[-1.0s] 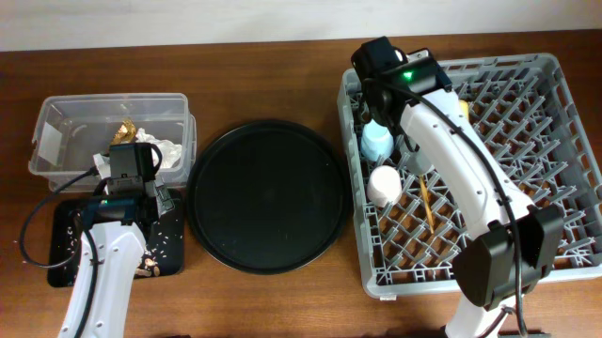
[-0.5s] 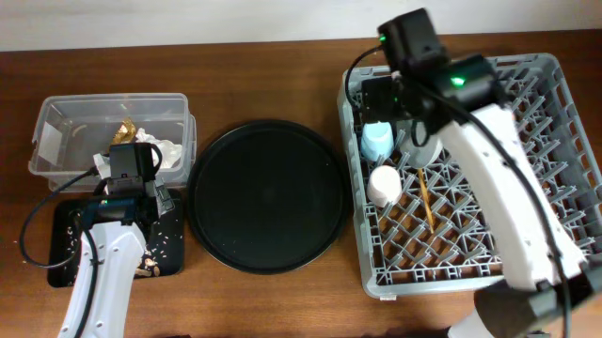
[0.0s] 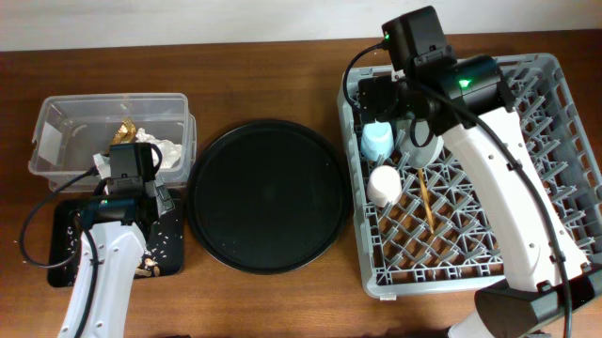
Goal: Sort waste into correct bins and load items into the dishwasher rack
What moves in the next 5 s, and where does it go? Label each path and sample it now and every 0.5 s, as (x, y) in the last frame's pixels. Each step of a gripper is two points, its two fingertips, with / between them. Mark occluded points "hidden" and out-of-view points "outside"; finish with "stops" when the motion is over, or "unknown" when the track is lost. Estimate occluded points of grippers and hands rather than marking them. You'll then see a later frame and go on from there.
robot's left gripper: (99, 217)/(148, 196) (99, 217)/(148, 196) (99, 217)/(148, 196) (99, 217)/(148, 197) (99, 217)/(148, 197) (99, 217)/(148, 197) (78, 213)/(130, 185) (37, 275)/(96, 232) (74, 226)/(129, 198) (127, 213)/(176, 202) (147, 218)/(198, 212)
robot's right gripper: (371, 101)/(425, 100) (526, 114)/outside (531, 245)/(594, 260) (437, 195)/(481, 198) (428, 202)/(470, 207) stops

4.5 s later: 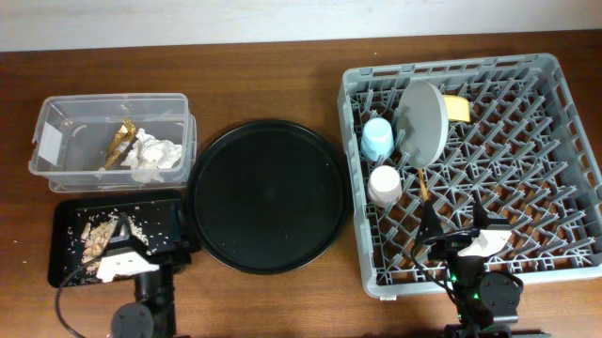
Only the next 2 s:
robot's left gripper: (127, 213)/(176, 202) (147, 218)/(198, 212) stops

